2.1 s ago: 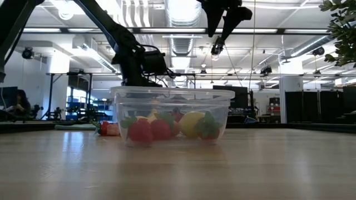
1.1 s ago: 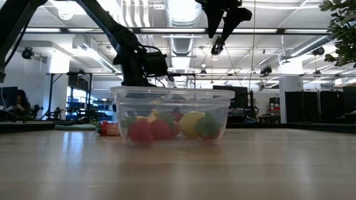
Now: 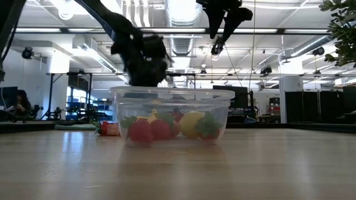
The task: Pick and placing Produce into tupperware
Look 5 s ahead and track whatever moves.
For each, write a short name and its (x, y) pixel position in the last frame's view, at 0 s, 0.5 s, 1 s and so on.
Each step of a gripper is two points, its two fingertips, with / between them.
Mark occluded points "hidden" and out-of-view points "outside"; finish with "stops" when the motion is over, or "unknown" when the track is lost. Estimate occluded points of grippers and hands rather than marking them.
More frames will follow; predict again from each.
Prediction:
dark red cherry: hidden (160, 62) (152, 84) hidden hidden hidden hidden hidden hidden hidden hidden
robot's left gripper: (153, 112)/(156, 110) (159, 66)/(160, 62) (151, 85)/(153, 78) (154, 66)/(158, 55) (141, 77)/(145, 69) (154, 71)/(159, 61) (153, 77)/(157, 69) (140, 91)/(144, 88) (139, 102)/(136, 102) (142, 119)/(137, 120) (148, 117)/(144, 117)
robot's right gripper: (212, 39)/(223, 42) (212, 39)/(223, 42) (215, 39)/(226, 43) (217, 29)/(226, 31) outside/(254, 6) outside (283, 0)/(271, 24) (275, 46)/(270, 62) (275, 56)/(272, 71) stops

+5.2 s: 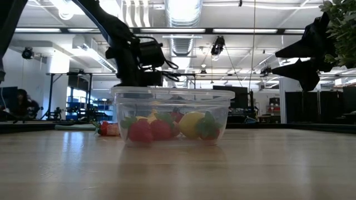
small pink peach: hidden hidden (148, 93) (142, 76) (133, 108) (132, 117) stops
robot's left gripper: (147, 122)/(142, 123) (145, 129)/(141, 130) (147, 112)/(146, 112) (150, 72)/(148, 69) (150, 83)/(147, 73) (127, 97)/(132, 93) (142, 115)/(151, 111) (149, 128)/(158, 125) (151, 127)/(155, 126) (150, 126)/(154, 124) (168, 76)/(172, 70)

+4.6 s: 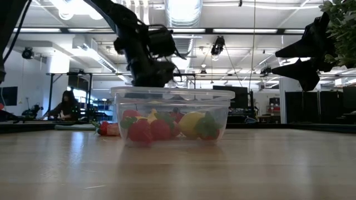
bright red cherry: hidden (166, 76) (177, 131) stops
robot's left gripper: (155, 117)/(159, 115) (165, 78)/(169, 72) (163, 85)/(169, 75) (139, 99)/(148, 95) (142, 114)/(150, 112) (144, 123)/(152, 121) (144, 132)/(152, 131) (145, 132)/(150, 131) (153, 109)/(156, 108) (168, 66)/(171, 60) (140, 84)/(149, 80)

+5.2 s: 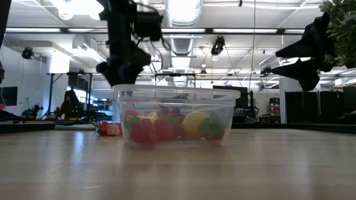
red strawberry: hidden hidden hidden hidden hidden hidden hidden (176, 71) (178, 113) stops
robot's left gripper: (121, 95)/(130, 95) (122, 112)/(132, 111) (120, 122)/(129, 122) (120, 129)/(129, 129) (126, 129)/(133, 129) (123, 131)/(129, 131) (133, 116)/(138, 114) (178, 76)/(182, 66) (123, 91)/(130, 88) (119, 115)/(126, 114) (116, 129)/(123, 130)

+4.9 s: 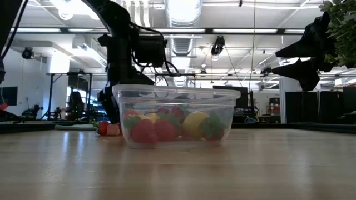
small pink peach: (120, 128) (121, 128) (145, 84) (158, 68) (157, 97) (157, 114) stops
pale orange peach: (113, 130) (112, 130) (111, 130) (110, 130) (110, 130) (110, 130) (110, 130) (112, 130) (115, 130) (122, 99) (164, 68)
robot's left gripper: (116, 127)/(124, 127) (119, 131)/(123, 131) (130, 111)/(133, 110) (159, 73)/(160, 64) (136, 78)/(133, 65) (116, 108)/(102, 107) (121, 118)/(109, 121) (120, 128)/(109, 132) (118, 129)/(111, 131) (126, 112)/(122, 113) (165, 72)/(162, 67)

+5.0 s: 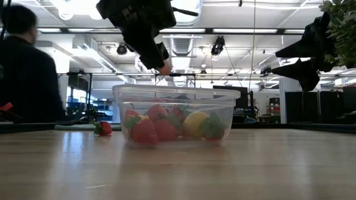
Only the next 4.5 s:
pale orange peach: (164, 68) (165, 87) (165, 106) (166, 113) stops
red strawberry with green leaves: (102, 128) (102, 128) (102, 128) (102, 128) (102, 128) (105, 128) (113, 128) (116, 128) (118, 128) (119, 128)
robot's left gripper: (165, 72)/(162, 67) (140, 82)/(139, 78) (107, 102)/(116, 98) (95, 120)/(103, 120) (99, 124)/(108, 124) (94, 129)/(101, 130) (103, 130)/(109, 130) (110, 129)/(119, 129) (115, 129)/(124, 128) (117, 129)/(123, 129)

